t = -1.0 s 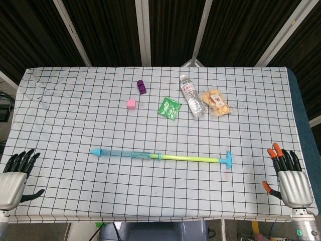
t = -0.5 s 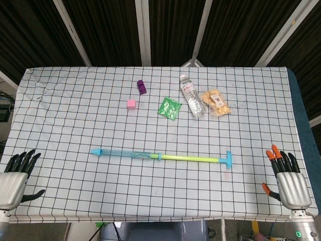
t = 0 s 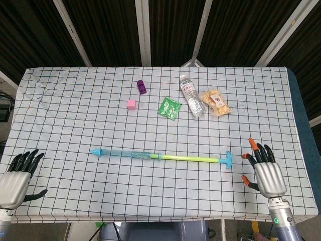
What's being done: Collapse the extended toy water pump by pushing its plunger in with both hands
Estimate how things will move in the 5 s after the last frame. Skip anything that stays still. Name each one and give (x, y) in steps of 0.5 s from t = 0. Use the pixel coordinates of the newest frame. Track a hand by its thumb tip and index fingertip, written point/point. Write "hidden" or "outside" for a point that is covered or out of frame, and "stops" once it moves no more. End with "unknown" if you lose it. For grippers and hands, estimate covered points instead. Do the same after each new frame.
left robot hand: (47, 190)/(44, 154) (47, 190)/(45, 154) (48, 190)/(45, 154) (48, 190)/(45, 153) (48, 189)/(45, 153) (50, 189)/(47, 153) (67, 174)/(69, 138) (93, 159)/(95, 138) (107, 157)/(110, 141) (106, 155)/(107, 143) (108, 155)/(109, 144)
right robot hand: (243, 176)/(243, 157) (220, 167)/(220, 154) (214, 166)/(215, 153) (216, 164)/(217, 154) (219, 163)/(220, 156) (218, 164)/(219, 157) (217, 163)/(218, 156) (218, 162)/(219, 155) stops

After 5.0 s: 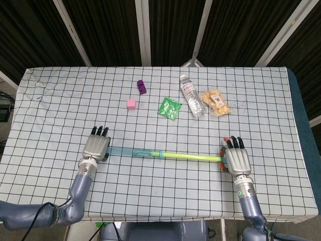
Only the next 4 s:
blue and green toy water pump: (164, 155) (164, 153) (163, 155) (162, 157) (161, 159) (160, 160) (162, 161) (168, 156) (168, 150)
left robot hand: (108, 155)/(109, 144) (107, 154)/(108, 144) (110, 156)/(111, 146) (115, 157)/(116, 148) (119, 159)/(120, 149) (121, 160)/(122, 151) (121, 162)/(123, 149) (114, 168)/(119, 136) (102, 170)/(106, 136)
right robot hand: (221, 163)/(222, 156) (219, 161)/(220, 154) (214, 161)/(215, 154) (207, 163)/(207, 156) (199, 166)/(199, 159) (195, 168)/(195, 161) (196, 169)/(195, 158) (209, 164)/(206, 138) (224, 166)/(224, 137)

